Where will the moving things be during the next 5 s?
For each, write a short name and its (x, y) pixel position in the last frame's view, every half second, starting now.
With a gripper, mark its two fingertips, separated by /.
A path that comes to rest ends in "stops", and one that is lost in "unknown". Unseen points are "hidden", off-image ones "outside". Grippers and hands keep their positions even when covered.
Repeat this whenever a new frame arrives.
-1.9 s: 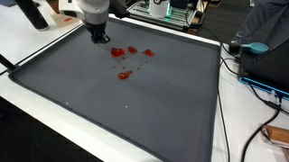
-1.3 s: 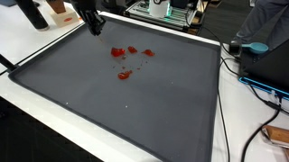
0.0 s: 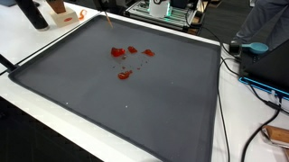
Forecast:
thin wooden stick: (108, 18) (111, 15) (112, 13) (112, 14) (111, 15) (110, 21) (113, 28) (113, 37) (113, 41) (113, 44) (113, 47)
gripper: (102, 11)/(105, 11) (104, 6)/(107, 6) (105, 5)/(108, 5) (105, 5)/(108, 5) (105, 6)/(108, 6) (105, 14)/(108, 15) (109, 23)/(112, 23) (110, 32)/(112, 32) (108, 39)/(111, 39) (110, 41)/(112, 42) (111, 43)/(113, 43)

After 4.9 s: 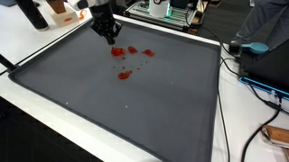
thin wooden stick: (113, 47) (112, 47) (110, 46) (107, 39) (104, 30) (101, 21) (101, 12) (102, 11) (108, 17) (116, 29) (120, 35)
gripper: (111, 43)/(113, 43) (110, 43)/(113, 43) (107, 42)/(110, 42) (104, 38)/(107, 38) (100, 30)/(103, 30) (97, 13)/(100, 14) (96, 2)/(100, 2) (96, 1)/(99, 1) (103, 8)/(106, 8) (111, 23)/(114, 22) (115, 30)/(117, 29)

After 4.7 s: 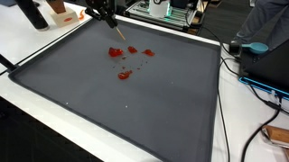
thin wooden stick: (120, 33) (121, 37) (122, 41) (123, 41) (123, 43) (118, 44) (113, 44) (108, 38) (103, 33) (100, 33) (97, 32)
gripper: (114, 27)/(116, 26) (115, 33)/(117, 32) (116, 37)/(117, 35) (117, 38)/(118, 36) (117, 40)/(118, 38) (114, 40)/(115, 39) (106, 41)/(108, 40) (102, 33)/(104, 32) (96, 25)/(98, 25) (92, 23)/(95, 24) (91, 25)/(93, 27)

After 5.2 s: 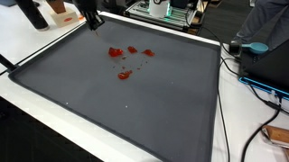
thin wooden stick: (96, 32) (96, 36) (97, 40) (99, 44) (100, 47) (100, 47) (100, 44) (100, 41) (99, 38) (101, 28) (103, 22)
gripper: (92, 27)/(94, 29) (93, 31)/(95, 33) (93, 35)/(95, 37) (95, 39)/(97, 41) (96, 41)/(98, 43) (96, 42)/(97, 44) (96, 43)/(98, 45) (96, 39)/(98, 41) (94, 32)/(97, 33) (95, 21)/(97, 22) (97, 15)/(100, 15)

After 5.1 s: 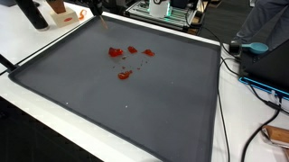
thin wooden stick: (103, 21) (104, 23) (105, 25) (110, 44) (116, 57) (118, 63) (119, 66) (120, 70) stops
gripper: (97, 14)/(100, 14) (97, 14)/(100, 14) (98, 17)/(101, 17) (105, 38)/(109, 38) (112, 52)/(115, 52) (116, 58)/(119, 57) (116, 63)/(119, 62) (116, 66)/(119, 65) (116, 68)/(119, 67) (116, 67)/(119, 67) (115, 65)/(118, 65)

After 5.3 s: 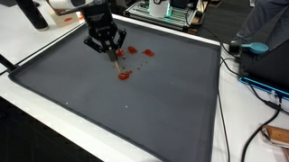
thin wooden stick: (117, 67) (116, 50) (116, 38) (116, 34) (116, 35) (124, 42) (131, 56) (133, 62) (136, 64) (136, 66) (136, 68)
gripper: (113, 60)/(116, 59) (111, 43)/(115, 42) (111, 29)/(114, 29) (111, 26)/(115, 25) (111, 26)/(115, 26) (118, 34)/(122, 33) (124, 50)/(128, 49) (126, 57)/(129, 55) (129, 59)/(132, 57) (129, 62)/(132, 60) (128, 64)/(131, 63)

